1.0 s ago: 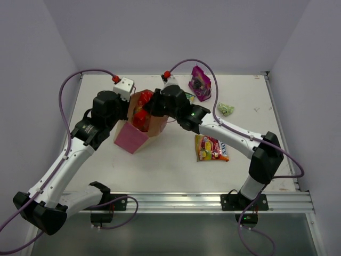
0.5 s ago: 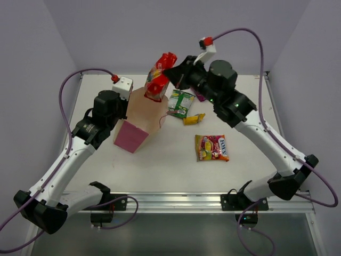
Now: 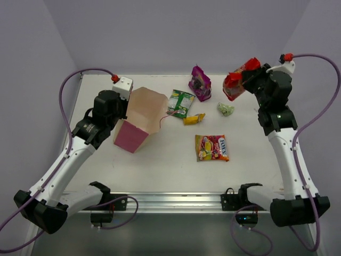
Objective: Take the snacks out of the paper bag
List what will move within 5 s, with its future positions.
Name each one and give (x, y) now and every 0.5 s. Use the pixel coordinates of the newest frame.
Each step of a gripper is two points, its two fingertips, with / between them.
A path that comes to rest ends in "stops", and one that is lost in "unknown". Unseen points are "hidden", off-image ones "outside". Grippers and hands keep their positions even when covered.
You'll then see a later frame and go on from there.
pink paper bag: (140, 119) (141, 119) (141, 120) (144, 122) (144, 124) (143, 124) (143, 124) (145, 123) (142, 116) (138, 118) (126, 112)
red snack packet: (240, 79) (250, 118) stops
orange snack packet: hidden hidden hidden hidden hidden (139, 134) (140, 134) (144, 121) (151, 90) (203, 59) (183, 123)
robot's left gripper: (123, 103)/(123, 103) (124, 102)/(124, 102) (125, 102)/(125, 102) (129, 103)/(129, 103) (131, 103)/(131, 103) (131, 104)/(131, 104) (132, 104)/(132, 104) (129, 103)/(129, 103) (126, 103)/(126, 103) (119, 103)/(119, 103) (108, 103)/(108, 103)
robot's right gripper: (244, 72)/(244, 72) (254, 109)/(255, 111) (225, 86)/(238, 93) (148, 109)/(157, 98) (141, 135)/(149, 126) (138, 141)/(147, 132) (141, 137)/(141, 137) (145, 121)/(145, 121) (155, 91)/(156, 91) (205, 62)/(205, 62) (183, 131)/(183, 131)

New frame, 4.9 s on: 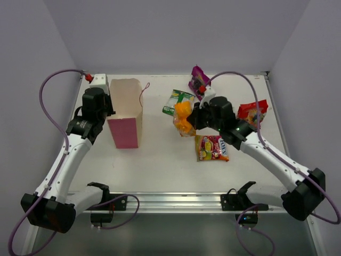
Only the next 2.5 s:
pink paper bag: (126, 113) (125, 111) (125, 106) (124, 102) stops
orange snack packet: (184, 119) (177, 141) stops
robot's left gripper: (108, 103)/(108, 103) (106, 101)/(106, 101) (104, 94)/(105, 94) (90, 86)/(111, 82) (62, 83)/(89, 80) (49, 101)/(78, 97)
robot's right gripper: (187, 119)/(187, 119) (169, 138)/(179, 134) (181, 121)/(197, 111) (216, 108)/(238, 104) (276, 111)/(301, 112) (295, 120)/(321, 121)

